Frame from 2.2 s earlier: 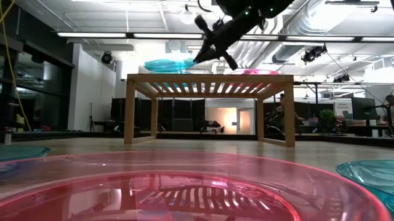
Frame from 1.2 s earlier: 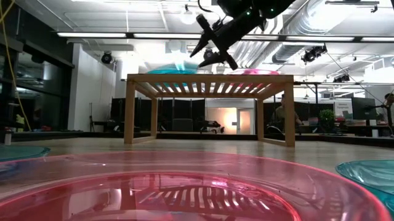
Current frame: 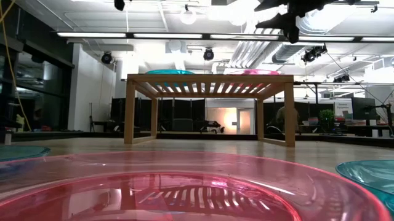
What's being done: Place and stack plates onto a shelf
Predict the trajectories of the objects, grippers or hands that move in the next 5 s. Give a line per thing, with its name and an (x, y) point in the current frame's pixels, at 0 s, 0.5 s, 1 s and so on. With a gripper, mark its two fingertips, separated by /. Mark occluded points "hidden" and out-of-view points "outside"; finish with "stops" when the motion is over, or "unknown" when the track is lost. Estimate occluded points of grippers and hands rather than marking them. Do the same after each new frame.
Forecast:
pink plate: (252, 75) (252, 75) (252, 75) (252, 75) (252, 75) (252, 75) (252, 75) (248, 75) (245, 75) stops
robot's left gripper: outside (133, 48)/(134, 48) (129, 78)/(129, 78) (144, 81)/(144, 81) (157, 79)/(157, 79) (153, 49)/(153, 49) (154, 6)/(154, 6) (156, 3)/(156, 3) outside outside outside
robot's right gripper: (254, 13)/(256, 26) (256, 23)/(256, 24) (256, 24)/(256, 24) (256, 23)/(256, 23) (256, 23)/(256, 23) (267, 48)/(267, 48) (287, 74)/(287, 74) (274, 80)/(274, 80) (286, 67)/(286, 67) (285, 33)/(285, 33) outside

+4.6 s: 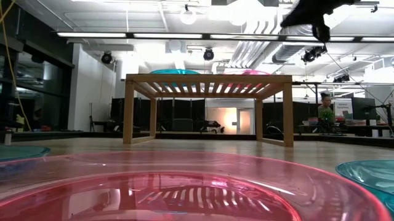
teal plate: (378, 180) (378, 180) (378, 180) (378, 180) (378, 180) (380, 140) (353, 108) (284, 89) (215, 71) (174, 62) (174, 68)
robot's right gripper: (281, 26)/(281, 26) outside outside outside outside outside (391, 62)/(391, 62) (263, 35)/(263, 35) (202, 40)/(202, 40) (199, 60)/(199, 60) (197, 59)/(200, 62)

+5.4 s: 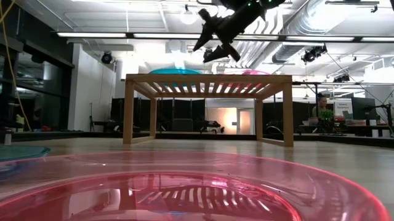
pink plate: hidden hidden hidden hidden hidden hidden hidden hidden hidden (353, 102) (318, 88)
robot's right gripper: (195, 51)/(204, 61) (232, 25)/(237, 38) outside/(263, 15) (316, 3)/(316, 33) outside outside outside outside outside outside (274, 24)/(274, 24)

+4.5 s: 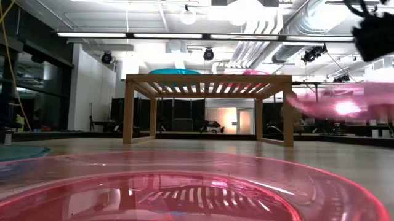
pink plate: (353, 102) (318, 88) (282, 75) (246, 61) (246, 65) (246, 68) (246, 69) (246, 71) (244, 73) stops
robot's right gripper: outside (274, 24)/(274, 24) (265, 50)/(265, 50) (270, 53)/(270, 53) (267, 65)/(267, 65) (261, 58)/(267, 63) (260, 36)/(261, 39) (260, 62)/(260, 62) (253, 57)/(253, 57) (243, 5)/(243, 5) outside

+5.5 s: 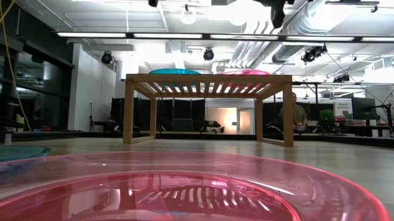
teal plate: (16, 158) (16, 158) (16, 158) (16, 158) (19, 158) (42, 145) (106, 92) (170, 39) (181, 50) (179, 63) (177, 67)
pink plate: (175, 194) (175, 194) (175, 194) (175, 194) (177, 194) (183, 193) (188, 193) (193, 193) stops
robot's left gripper: outside (178, 13)/(177, 8) (91, 85)/(57, 69) (55, 142)/(10, 129) (38, 165)/(2, 158) (84, 129)/(84, 129) (143, 42)/(143, 42) (161, 19)/(161, 19) (161, 54)/(161, 54) (156, 57)/(158, 56) (153, 52)/(160, 48)
robot's right gripper: outside outside (257, 3)/(257, 3) (258, 8)/(258, 8) (259, 11)/(259, 11) (259, 11)/(259, 11) (260, 12)/(260, 12) (260, 15)/(260, 15) stops

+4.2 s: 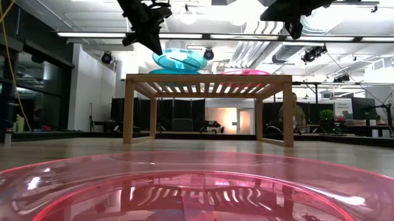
teal plate: (180, 60) (178, 65) (177, 69) (175, 72) stops
pink plate: (195, 193) (195, 193) (195, 193) (195, 193) (195, 193) (195, 193) (195, 193) (185, 189) (172, 185) (159, 180) (257, 128)
robot's left gripper: (160, 55)/(160, 55) (155, 58)/(159, 55) (159, 31)/(165, 25) outside outside stops
robot's right gripper: (261, 18)/(261, 18) (261, 18)/(261, 18) (260, 15)/(260, 15) (259, 11)/(259, 11) (257, 6)/(257, 6) (257, 8)/(257, 9) (276, 4)/(275, 34) (311, 79)/(323, 114) (293, 126)/(319, 167) (270, 182)/(276, 189) (284, 106)/(284, 106)

